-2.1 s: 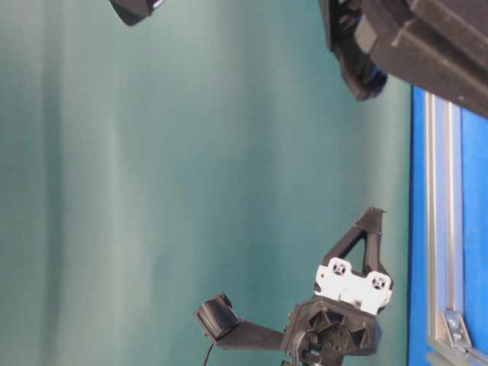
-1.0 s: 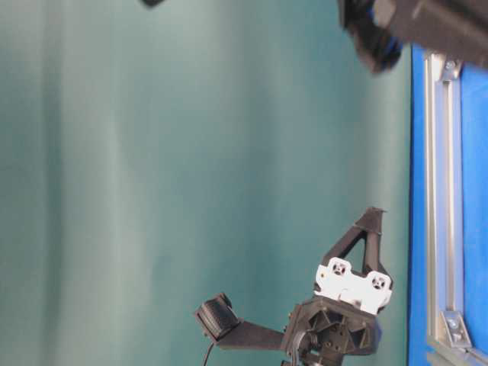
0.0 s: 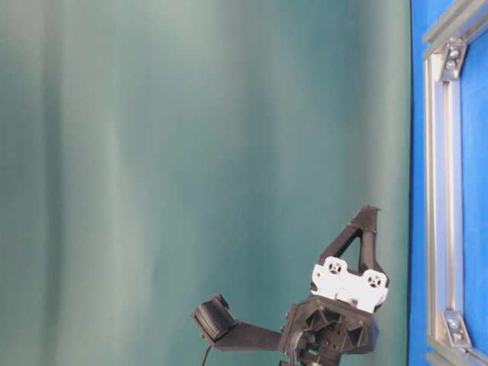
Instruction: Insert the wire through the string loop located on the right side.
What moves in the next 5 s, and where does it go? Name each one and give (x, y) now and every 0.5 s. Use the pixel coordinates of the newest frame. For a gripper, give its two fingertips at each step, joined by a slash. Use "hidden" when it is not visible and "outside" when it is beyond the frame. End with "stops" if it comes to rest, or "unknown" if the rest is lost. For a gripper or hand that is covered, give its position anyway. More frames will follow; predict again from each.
left gripper: (374, 207)/(371, 207) (374, 207)/(371, 207) (374, 207)/(371, 207) (374, 207)/(371, 207) (374, 207)/(371, 207) (374, 207)/(371, 207) (374, 207)/(371, 206) (373, 206)/(370, 206) (371, 205)/(368, 205) (397, 192)/(393, 191) (425, 155)/(421, 154)

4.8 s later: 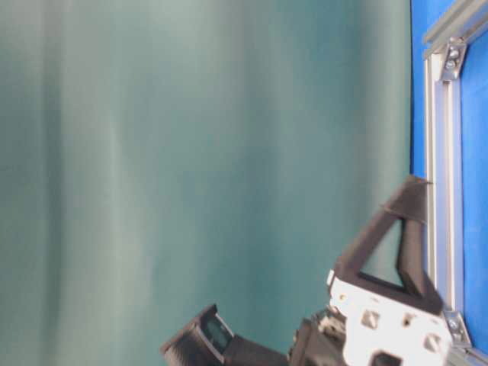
left gripper: (423, 178)/(419, 178) (428, 119)/(423, 119) (433, 60)/(428, 59) (438, 0)/(433, 0) outside outside outside outside outside outside outside

